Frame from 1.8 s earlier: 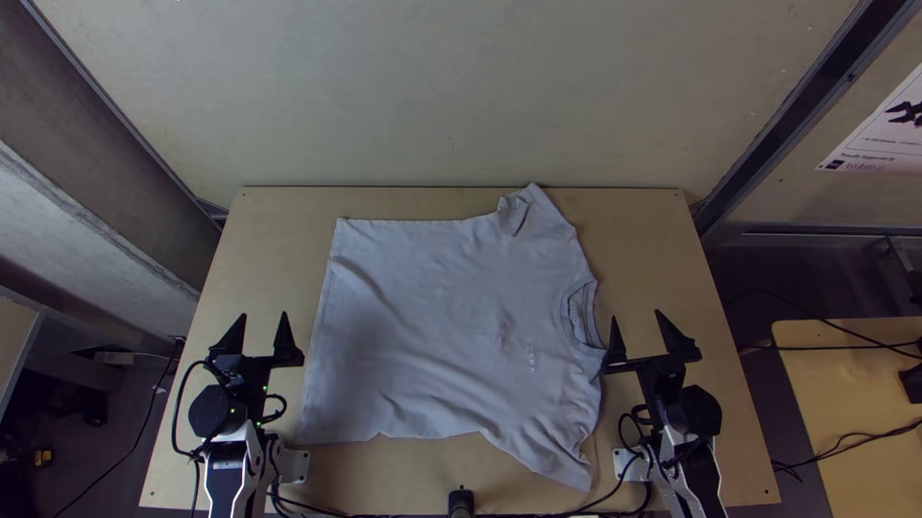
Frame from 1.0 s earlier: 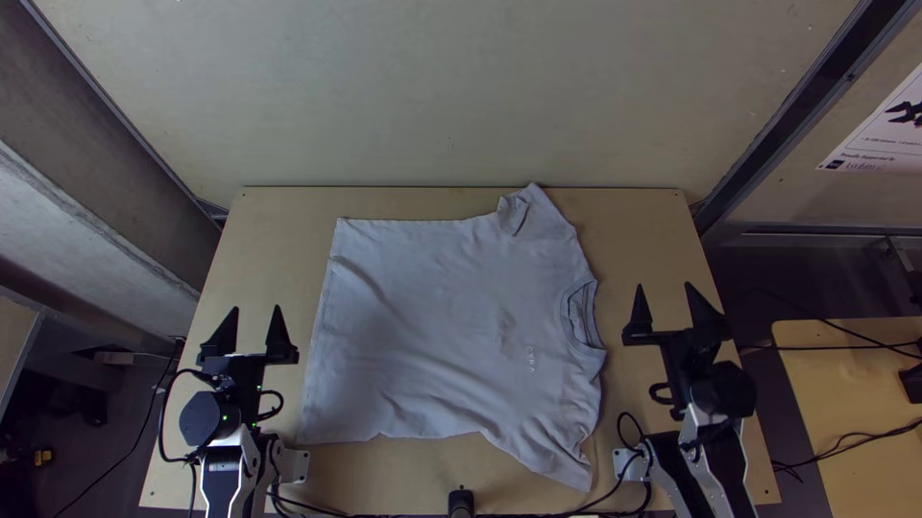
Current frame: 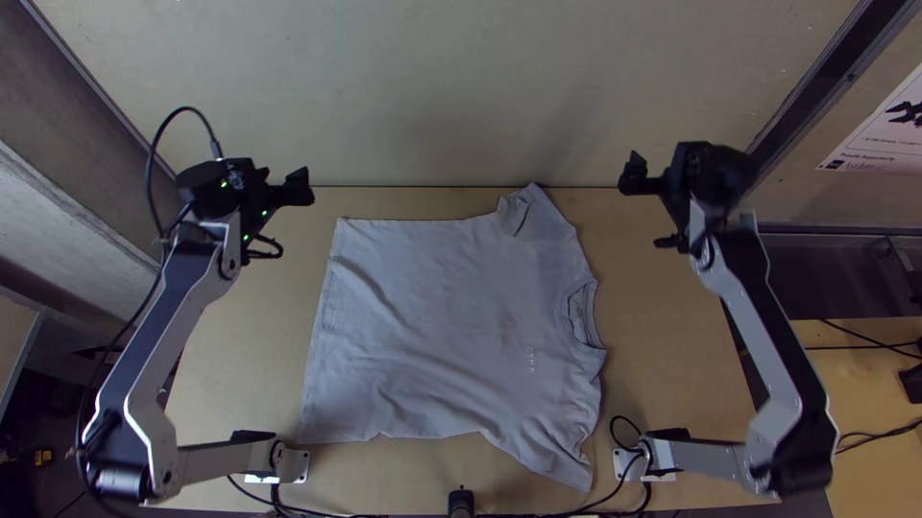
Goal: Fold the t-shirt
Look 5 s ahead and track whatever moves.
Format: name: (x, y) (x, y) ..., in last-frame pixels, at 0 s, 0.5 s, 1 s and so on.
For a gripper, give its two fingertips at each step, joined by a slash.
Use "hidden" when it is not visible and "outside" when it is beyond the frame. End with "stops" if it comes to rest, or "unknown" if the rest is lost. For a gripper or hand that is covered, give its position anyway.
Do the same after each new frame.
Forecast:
robot's left gripper: (262, 166)/(307, 166) (287, 173)/(327, 168) (313, 216)/(347, 211) (315, 222)/(348, 219) (322, 225)/(355, 224) (324, 220)/(358, 218) (323, 217)/(357, 215) (313, 211)/(347, 206) (304, 206)/(339, 199) (307, 228)/(342, 222) (302, 241)/(337, 235)
robot's right gripper: (626, 151)/(676, 149) (603, 155)/(645, 156) (583, 168)/(623, 169) (578, 166)/(617, 169) (569, 187)/(605, 192) (552, 214)/(586, 217) (545, 221)/(578, 223) (552, 211)/(585, 213) (567, 197)/(602, 202) (566, 225)/(601, 227) (569, 252)/(607, 252)

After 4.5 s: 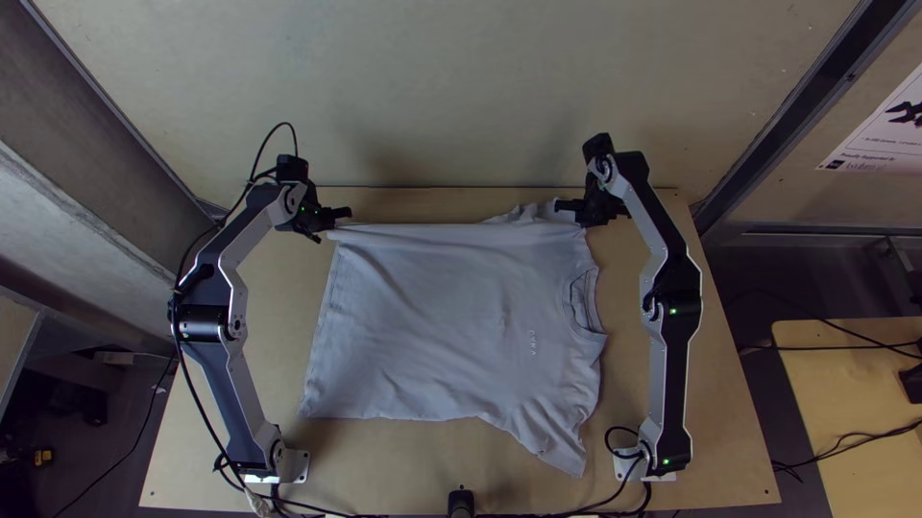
light grey t-shirt: (461, 325) (461, 333) (461, 341) (461, 347) (461, 347) (461, 347) (461, 347) (461, 347) (461, 347) (461, 347) (462, 333)
robot's left gripper: (307, 228)/(342, 222) (302, 241)/(337, 235) (299, 263)/(335, 258) (297, 282)/(333, 277) (285, 292)/(324, 287) (269, 361)/(311, 369) (272, 389)/(311, 403) (278, 396)/(314, 414) (290, 403)/(325, 422) (289, 401)/(324, 419) (285, 392)/(322, 407)
robot's right gripper: (566, 225)/(601, 227) (569, 252)/(607, 252) (573, 285)/(613, 283) (568, 323)/(607, 321) (584, 327)/(627, 326) (597, 356)/(643, 353) (588, 393)/(632, 381) (585, 402)/(628, 390) (579, 416)/(622, 405) (554, 438)/(594, 427) (557, 441)/(595, 426)

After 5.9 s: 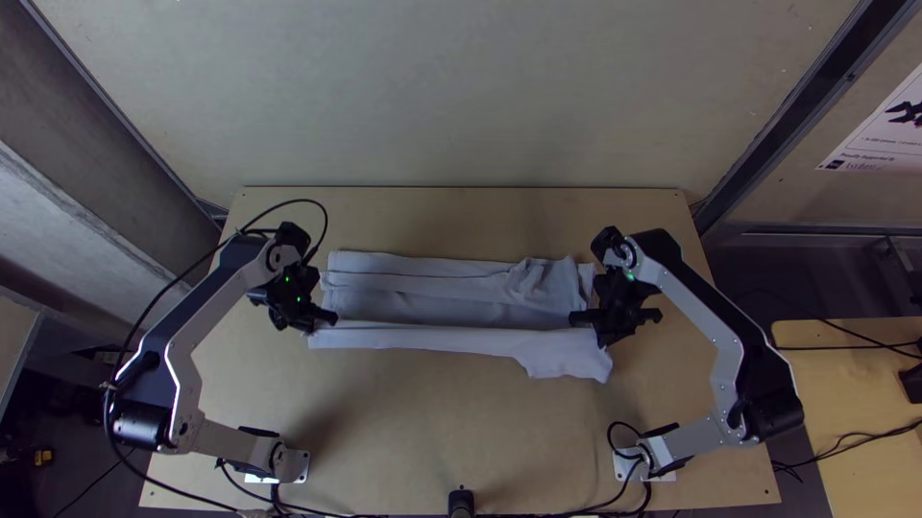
light grey t-shirt: (462, 308) (462, 302) (461, 296) (461, 294) (461, 294) (461, 294) (468, 294) (464, 294) (413, 290) (379, 287) (408, 290)
robot's left gripper: (285, 328)/(324, 338) (297, 274)/(334, 283) (307, 251)/(342, 259) (305, 253)/(334, 246) (306, 278)/(326, 263) (324, 284)/(341, 271) (367, 286)/(389, 277) (355, 290)/(386, 288) (258, 270)/(294, 266) (290, 255)/(328, 264) (363, 263)/(400, 277)
robot's right gripper: (579, 350)/(621, 347) (574, 306)/(613, 305) (571, 273)/(608, 274) (583, 245)/(621, 254) (595, 189)/(634, 204) (593, 189)/(632, 204) (588, 195)/(628, 210) (584, 208)/(624, 222) (591, 220)/(629, 233) (601, 224)/(639, 237) (609, 226)/(646, 241)

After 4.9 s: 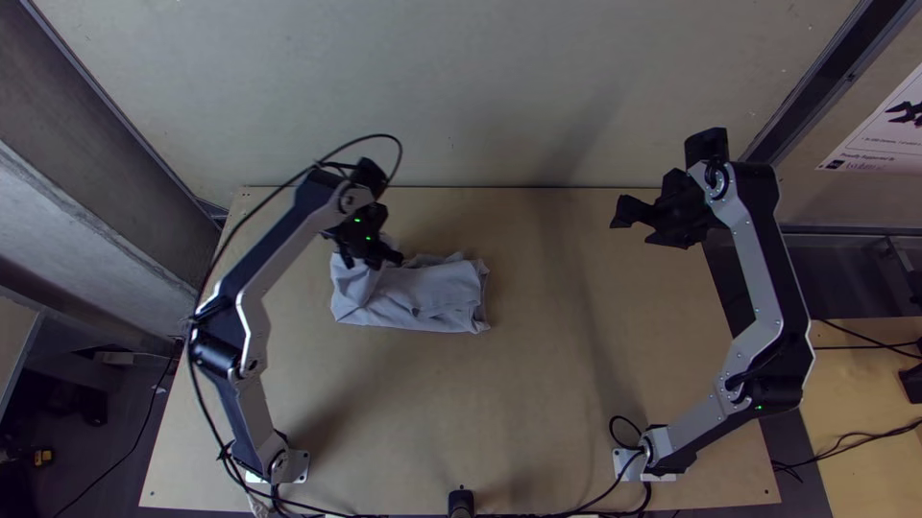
light grey t-shirt: (406, 289) (413, 293) (421, 296) stops
robot's left gripper: (352, 260)/(389, 274) (408, 271)/(443, 287) (481, 300)/(518, 308) (429, 241)/(467, 244) (304, 181)/(348, 179) (244, 179)/(294, 179) (190, 221)/(245, 217) (207, 295)/(257, 290) (236, 314)/(280, 309) stops
robot's right gripper: (607, 225)/(645, 240) (610, 235)/(647, 250) (610, 242)/(647, 258) (632, 230)/(672, 241) (655, 188)/(706, 181) (700, 155)/(764, 150) (687, 231)/(749, 227) (656, 297)/(713, 295) (628, 313)/(676, 310) stops

